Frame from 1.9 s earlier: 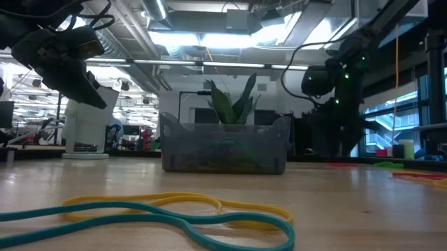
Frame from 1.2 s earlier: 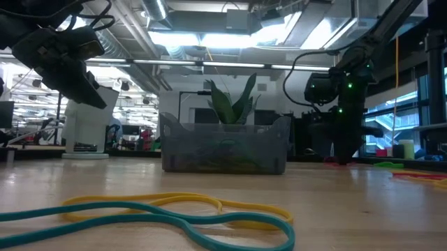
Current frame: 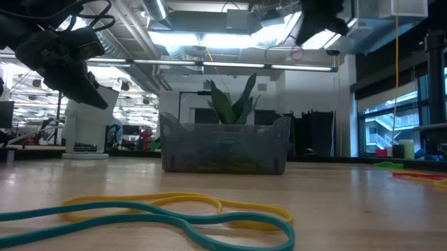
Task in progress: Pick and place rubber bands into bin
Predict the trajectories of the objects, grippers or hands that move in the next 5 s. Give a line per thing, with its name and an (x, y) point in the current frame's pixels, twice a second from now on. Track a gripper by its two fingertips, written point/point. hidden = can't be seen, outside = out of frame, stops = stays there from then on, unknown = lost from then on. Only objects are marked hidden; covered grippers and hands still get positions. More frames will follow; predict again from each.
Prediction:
red rubber band: (286, 53) (257, 95) (240, 127) (235, 142) (232, 152) stops
robot's right gripper: (297, 44)/(297, 44) (244, 76)/(244, 76) (235, 133)/(235, 133) (235, 145)/(237, 146) (238, 99)/(241, 102) (290, 84)/(293, 88) (364, 100)/(368, 102) (425, 114)/(426, 114) (446, 159)/outside outside outside

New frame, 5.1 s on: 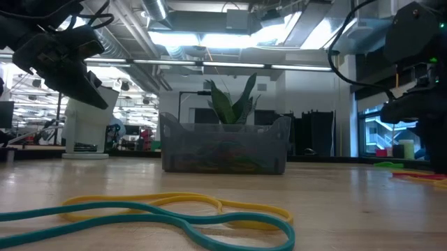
red rubber band: (420, 176) (422, 174) (390, 134) (356, 90) (319, 71) (277, 100) (234, 130) (220, 150) (217, 153) stops
robot's left gripper: (106, 107)/(106, 107) (107, 107)/(107, 107) (107, 107)/(107, 107) (107, 107)/(107, 107) (107, 107)/(107, 107) (109, 105)/(109, 105) (109, 105)/(109, 105) (109, 105)/(109, 105) (113, 94)/(113, 94) (120, 71)/(120, 71) (155, 35)/(155, 35)
robot's right gripper: outside outside (413, 91)/(413, 91) (371, 39)/(371, 39) (288, 24)/(288, 24) (225, 54)/(225, 54) (219, 112)/(219, 112) (227, 136)/(227, 136) (247, 69)/(247, 69) (342, 72)/(342, 72) (378, 107)/(378, 107)

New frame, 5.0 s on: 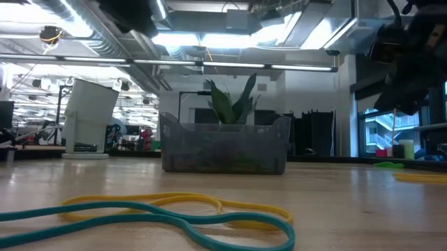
teal rubber band: (145, 224) (145, 224) (145, 224) (146, 201) (146, 176) hidden (221, 33) (222, 78) (223, 137) (221, 147) (221, 149)
robot's left gripper: (155, 35)/(155, 35) (135, 15)/(134, 15) (7, 123)/outside (4, 250)/outside outside outside outside (228, 63)/(228, 63) (225, 123)/(225, 123) (226, 138)/(226, 138) (226, 128)/(228, 126)
robot's right gripper: (378, 107)/(378, 107) (385, 111)/(385, 111) (390, 111)/(390, 111) (393, 116)/(393, 116) (393, 116)/(393, 116) (387, 116)/(387, 116) (383, 115)/(383, 115) (371, 113)/(371, 113) (363, 112)/(363, 112) (363, 112)/(363, 112) (370, 115)/(370, 115)

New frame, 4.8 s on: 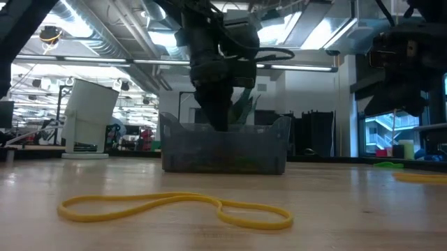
green rubber band: hidden hidden hidden hidden hidden hidden hidden hidden (209, 77) (238, 139) (235, 152)
robot's left gripper: (226, 140)/(225, 138) (224, 82)/(229, 77) (101, 47)/(102, 44) outside outside outside outside (78, 11)/(78, 11) (212, 67)/(212, 67) (236, 146)/(237, 146) (237, 149)/(242, 148)
robot's right gripper: (366, 113)/(366, 113) (372, 116)/(372, 116) (378, 121)/(378, 121) (377, 120)/(377, 120) (377, 120)/(377, 120) (377, 119)/(377, 120) (377, 120)/(377, 120) (374, 116)/(374, 116) stops

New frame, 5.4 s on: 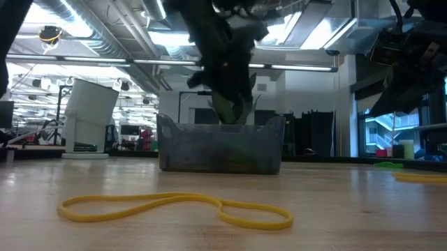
green rubber band: (388, 165) (388, 165) (388, 165) (388, 165) (388, 165) (388, 165) (386, 156) (383, 140) (361, 109) (294, 67) (241, 72)
robot's left gripper: (242, 109)/(250, 105) (207, 58)/(207, 57) (144, 84)/(144, 84) (116, 86)/(116, 86) (115, 83)/(115, 83) (115, 82)/(115, 82) (117, 80)/(117, 80) (117, 81)/(117, 81) (118, 81)/(118, 81) (128, 65)/(128, 65) (123, 61)/(123, 61)
robot's right gripper: (373, 115)/(373, 115) (361, 105)/(361, 106) (312, 66)/(312, 66) (329, 98)/(330, 98) (365, 133)/(372, 131) (392, 166)/(404, 163) (390, 174)/(400, 173) (390, 164)/(391, 164) (364, 115)/(364, 115) (303, 68)/(303, 68) (231, 66)/(231, 66)

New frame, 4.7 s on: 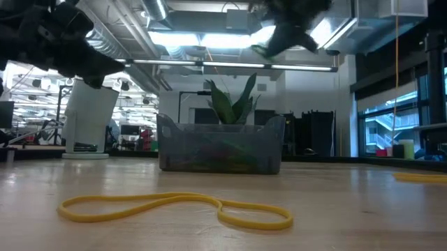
green rubber band: (263, 52) (226, 86) (234, 143) (233, 146) stops
yellow rubber band: (175, 210) (175, 210) (175, 210) (175, 210) (175, 210) (175, 210) (175, 210) (175, 209) (175, 208) (179, 189) hidden
robot's left gripper: (124, 66)/(124, 66) (122, 59)/(122, 59) (122, 58)/(122, 58) (120, 57)/(120, 57) (119, 56)/(119, 56) (136, 32)/(136, 32) (182, 16)/(182, 15) (197, 118)/(197, 103) (177, 211)/(171, 222) (178, 196)/(178, 196) outside
robot's right gripper: (266, 58)/(266, 58) (227, 86)/(227, 86) (232, 142)/(232, 142) (224, 124)/(230, 128) (236, 77)/(241, 82) (305, 46)/(306, 50) (359, 74)/(359, 75) (385, 69)/(384, 71) (402, 64)/(401, 66) (401, 64)/(400, 66) (397, 65)/(396, 66)

